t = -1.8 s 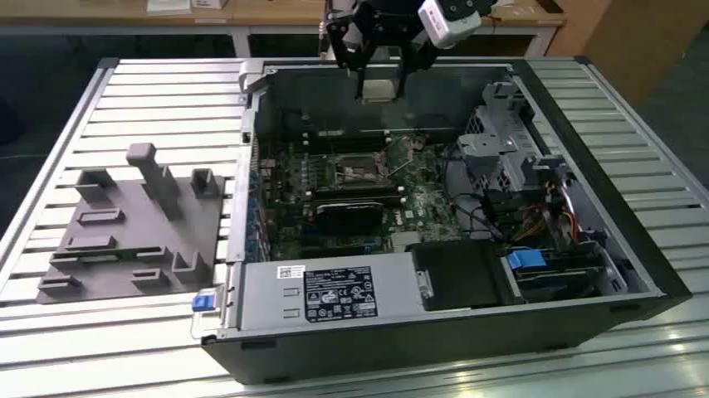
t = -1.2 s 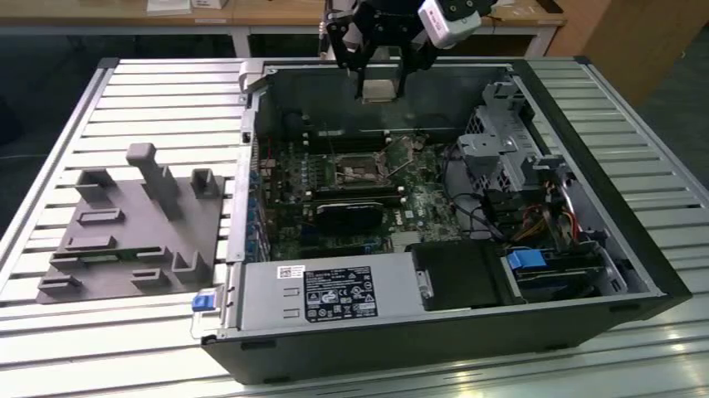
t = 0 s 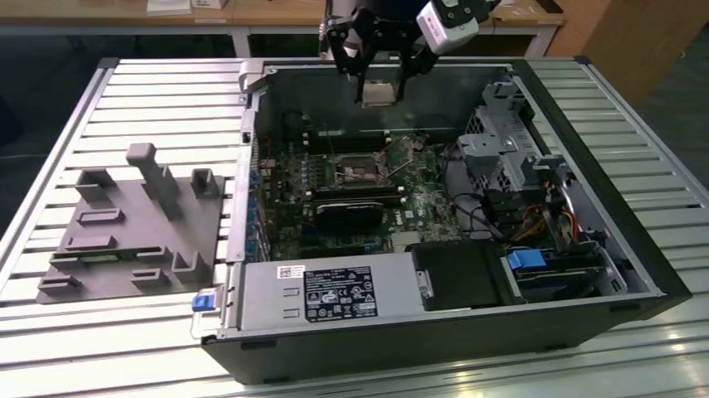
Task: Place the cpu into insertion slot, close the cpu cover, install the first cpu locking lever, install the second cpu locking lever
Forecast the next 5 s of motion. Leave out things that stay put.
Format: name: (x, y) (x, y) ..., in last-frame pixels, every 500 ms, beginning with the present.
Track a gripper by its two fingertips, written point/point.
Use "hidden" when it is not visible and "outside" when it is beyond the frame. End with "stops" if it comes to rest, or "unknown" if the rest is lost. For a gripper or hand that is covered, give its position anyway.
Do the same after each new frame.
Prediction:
silver CPU chip: (378, 95) (378, 101) (377, 106) (376, 111) (373, 116) (371, 122) (370, 126) (369, 129) (369, 132) stops
gripper: (394, 105)/(362, 105) (393, 110)/(361, 111) (392, 115)/(361, 116) (391, 120)/(360, 120) (388, 125)/(357, 126) (386, 130)/(356, 130) (384, 135)/(355, 135) (384, 138)/(354, 138) (384, 141)/(355, 139) stops

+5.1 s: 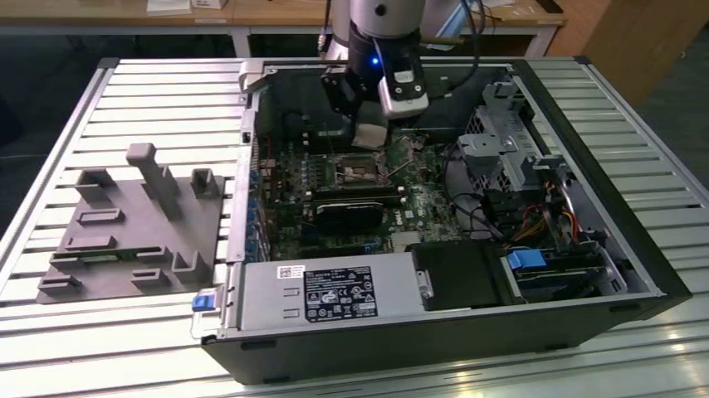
silver CPU chip: (370, 136) (370, 137) (370, 137) (371, 138) (371, 140) (372, 141) (372, 143) (372, 145) (373, 147) stops
gripper: (386, 147)/(357, 141) (386, 149)/(359, 141) (386, 151)/(360, 141) (387, 153)/(361, 142) (387, 155)/(363, 142) (387, 157)/(364, 143) (386, 160)/(366, 144) (386, 162)/(367, 145) (385, 165)/(369, 147) stops

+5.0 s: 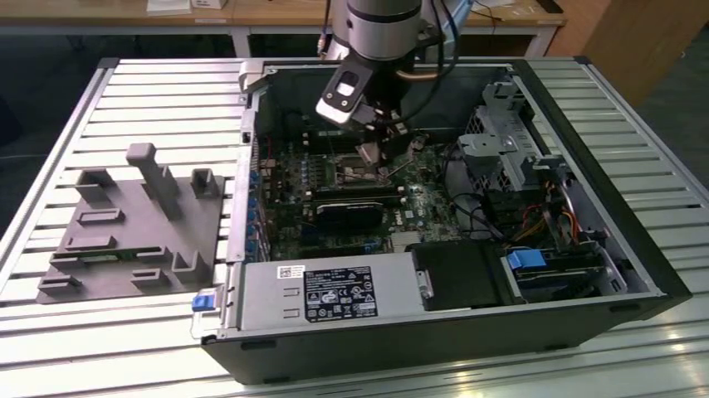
silver CPU chip: (373, 151) (373, 153) (372, 155) (371, 155) (369, 155) (367, 155) (366, 156) (365, 157) stops
gripper: (384, 170)/(371, 150) (383, 172)/(373, 152) (380, 174)/(371, 153) (376, 174)/(368, 154) (373, 174)/(366, 153) (372, 172)/(365, 152) (371, 174)/(366, 153) (370, 174)/(365, 154) stops

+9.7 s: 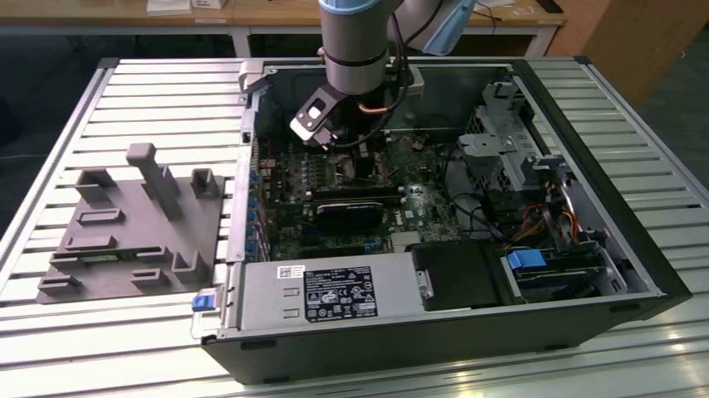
gripper: (361, 184)/(357, 161) (361, 182)/(357, 160) (361, 183)/(357, 160) (362, 181)/(357, 159) (362, 181)/(357, 158) (361, 179)/(358, 162) (361, 175)/(359, 166) (360, 171)/(360, 170) stops

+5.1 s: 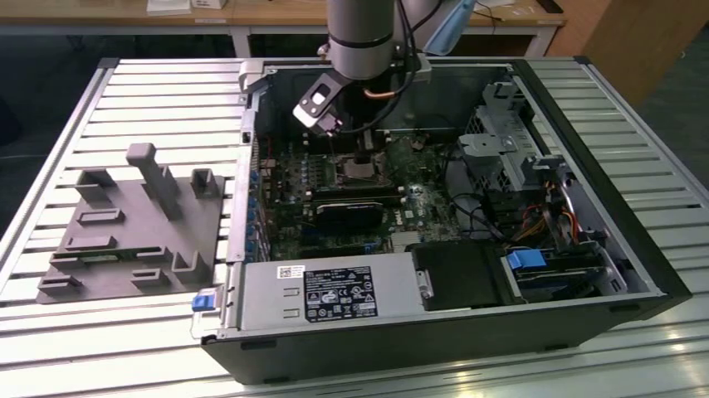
gripper: (363, 167)/(363, 167) (364, 161)/(364, 161) (365, 155)/(365, 155) (365, 154)/(365, 154) (365, 154)/(365, 154) (365, 154)/(365, 154) (365, 154)/(365, 154) (365, 153)/(365, 153) (365, 150)/(365, 150) (366, 150)/(366, 150) (381, 149)/(381, 149)

